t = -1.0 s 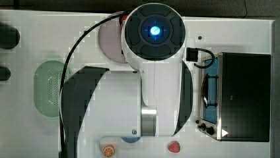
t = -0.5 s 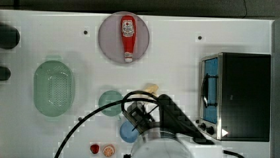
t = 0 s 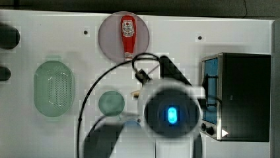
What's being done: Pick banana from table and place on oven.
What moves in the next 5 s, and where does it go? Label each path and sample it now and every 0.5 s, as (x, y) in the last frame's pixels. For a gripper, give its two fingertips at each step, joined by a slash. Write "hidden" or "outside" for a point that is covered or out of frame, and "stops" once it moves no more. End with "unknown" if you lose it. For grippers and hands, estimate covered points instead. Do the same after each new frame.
peeled toy banana: (147, 93) (147, 93) (147, 93) (147, 93) hidden hidden hidden (170, 73) hidden (254, 106) (245, 104)
gripper: (164, 102)/(146, 80) (158, 110)/(145, 94) (154, 100)/(141, 86) (152, 102)/(141, 90) (152, 96)/(147, 90) (150, 97)/(145, 91) (155, 95)/(148, 87) (167, 84)/(157, 72) (217, 92)/(209, 84) (259, 112)/(250, 103) (275, 115)/(253, 99)

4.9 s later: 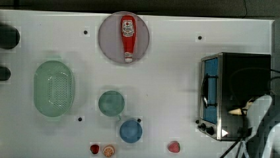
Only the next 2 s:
gripper: (277, 118)/(257, 102) (262, 102)/(239, 88) (214, 104)/(191, 86) (167, 116)/(141, 88) (162, 119)/(139, 92)

